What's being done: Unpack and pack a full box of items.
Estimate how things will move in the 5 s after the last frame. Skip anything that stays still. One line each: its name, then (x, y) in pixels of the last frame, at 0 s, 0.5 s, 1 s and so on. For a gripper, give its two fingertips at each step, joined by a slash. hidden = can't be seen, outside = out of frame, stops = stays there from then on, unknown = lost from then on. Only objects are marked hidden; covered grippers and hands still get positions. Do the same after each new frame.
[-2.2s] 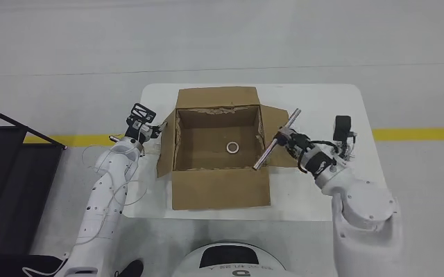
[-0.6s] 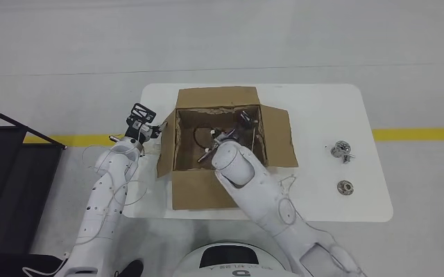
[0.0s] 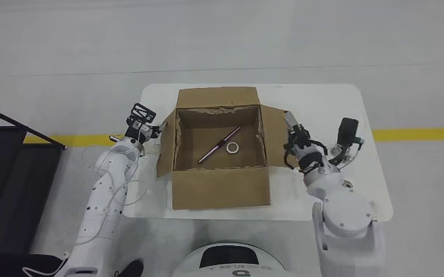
round metal flange: (345, 188) hidden (345, 188) (345, 188) (345, 188) (343, 187) (342, 186) (341, 185) (330, 172) (306, 157) (290, 154)
robot's right gripper: (285, 110)/(292, 140) (337, 116)/(327, 146) (353, 149)/(371, 180) (344, 170)/(360, 188) (346, 176)/(358, 189) (347, 176)/(359, 188) (340, 178)/(351, 188) (343, 179)/(348, 183) (338, 162)/(341, 166) (311, 151)/(311, 155) (289, 148)/(290, 151)

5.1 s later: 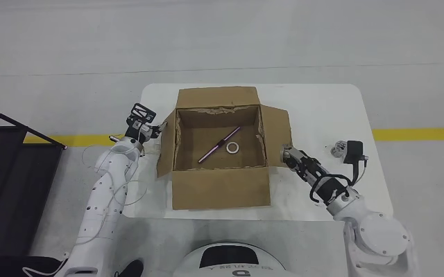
round metal flange: (286, 154) (246, 152) (210, 152) (210, 152) hidden (221, 154) stops
robot's right gripper: (289, 148)/(290, 151) (241, 136)/(244, 138) (203, 149)/(209, 151) (214, 148)/(219, 149) (213, 143)/(229, 148) (240, 134)/(256, 143) (319, 127)/(324, 152) (331, 124)/(338, 161) (341, 128)/(341, 163) (344, 127)/(344, 163) (343, 135)/(345, 156)

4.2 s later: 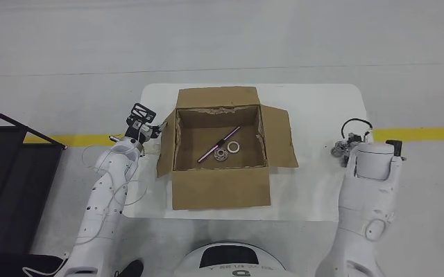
cylindrical metal hub: (341, 149) (339, 149) (338, 149) (311, 138) (279, 136) (244, 139) (223, 141) hidden hidden hidden (216, 134)
robot's right gripper: (352, 130)/(349, 167) (346, 127)/(348, 162) (340, 140)/(342, 154) (322, 123)/(320, 137) (307, 122)/(303, 137) (242, 121)/(249, 133) (222, 127)/(234, 136) (208, 119)/(218, 129) (209, 122)/(220, 133) (232, 106)/(249, 139) (307, 119)/(306, 155)

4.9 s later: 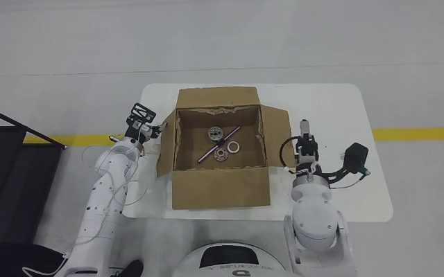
small metal bracket: (348, 158) hidden hidden hidden hidden (348, 158) (338, 127) (321, 126) (263, 121) hidden hidden
robot's right gripper: (304, 118)/(306, 153) (308, 118)/(313, 154) (336, 133)/(347, 166) (339, 137)/(353, 164) (348, 146)/(356, 162) (351, 155)/(352, 156) (362, 129)/(362, 130) (311, 124)/(311, 125) (274, 109)/(275, 110) (214, 125)/(216, 125) (239, 134)/(253, 131)

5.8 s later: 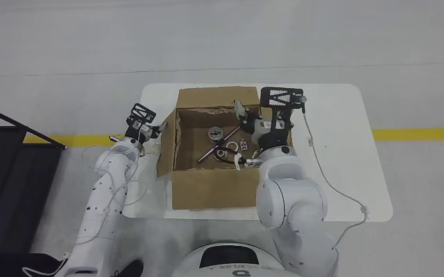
robot's left gripper: (134, 105)/(168, 125) (134, 105)/(168, 125) (134, 105)/(168, 125) (134, 105)/(168, 125) (134, 105)/(168, 125) (134, 105)/(168, 125) (110, 110)/(148, 125) (134, 130)/(166, 146) (108, 104)/(150, 121) (150, 95)/(184, 121) (154, 100)/(187, 126)
robot's right gripper: (232, 102)/(287, 104) (268, 109)/(300, 129) (293, 118)/(302, 142) (288, 107)/(279, 139) (293, 95)/(270, 130) (249, 128)/(255, 154) (259, 123)/(263, 145) (246, 126)/(254, 147) (245, 127)/(254, 147) (245, 127)/(254, 147) (274, 98)/(268, 123)

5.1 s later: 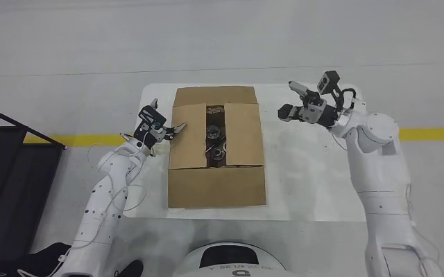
robot's left gripper: (154, 100)/(187, 126) (154, 100)/(187, 126) (154, 100)/(187, 126) (142, 97)/(179, 123) (140, 104)/(175, 132) (145, 98)/(180, 121) (151, 100)/(185, 124) stops
robot's right gripper: (290, 82)/(278, 112) (285, 77)/(281, 112) (264, 73)/(265, 106) (265, 56)/(252, 90) (251, 76)/(248, 110) (247, 81)/(247, 111) (240, 82)/(239, 110) (269, 95)/(263, 125) (272, 119)/(269, 149) (267, 154)/(275, 181) (263, 150)/(269, 178)

